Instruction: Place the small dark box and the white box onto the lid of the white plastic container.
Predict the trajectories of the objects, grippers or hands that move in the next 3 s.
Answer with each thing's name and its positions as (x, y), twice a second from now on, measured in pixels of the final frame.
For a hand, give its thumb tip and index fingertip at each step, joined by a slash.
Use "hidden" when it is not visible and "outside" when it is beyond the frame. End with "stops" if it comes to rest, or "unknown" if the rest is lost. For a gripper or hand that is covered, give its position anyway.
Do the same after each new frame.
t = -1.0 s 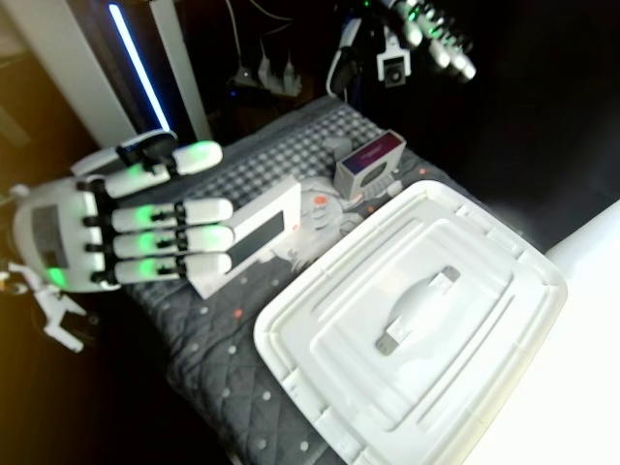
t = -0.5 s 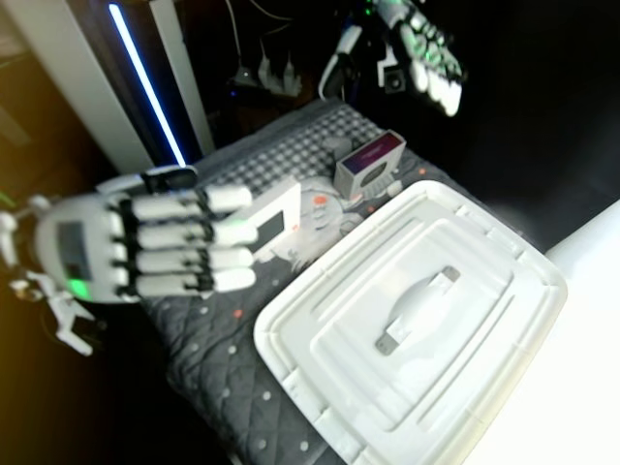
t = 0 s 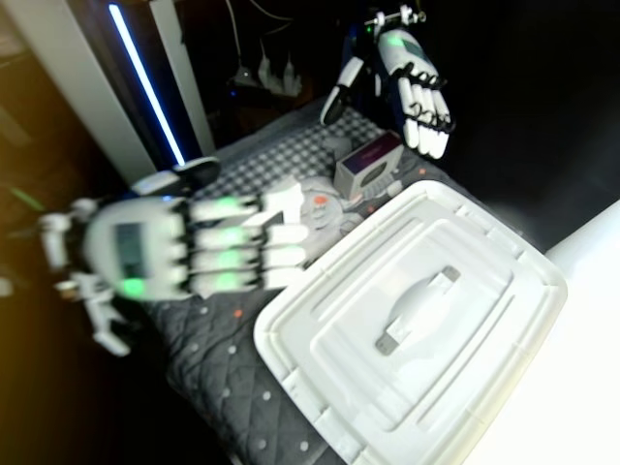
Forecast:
small dark purple-topped box: (369, 165) (369, 164) (368, 164) (363, 156) (408, 178) (459, 214) (451, 264)
white box with dark panel: (244, 237) (245, 235) (246, 231) (247, 230) (281, 253) (323, 300) (346, 332)
left robot hand: (218, 167)/(301, 199) (232, 197)/(302, 219) (232, 211)/(273, 228) (232, 212)/(271, 229) (263, 223)/(299, 251) (298, 274)/(352, 306) (314, 232)/(421, 269)
right robot hand: (325, 123)/(412, 146) (333, 138)/(408, 170) (333, 153)/(379, 190) (351, 142)/(367, 175) (397, 155)/(418, 192) (437, 195)/(482, 232) (377, 203)/(498, 252)

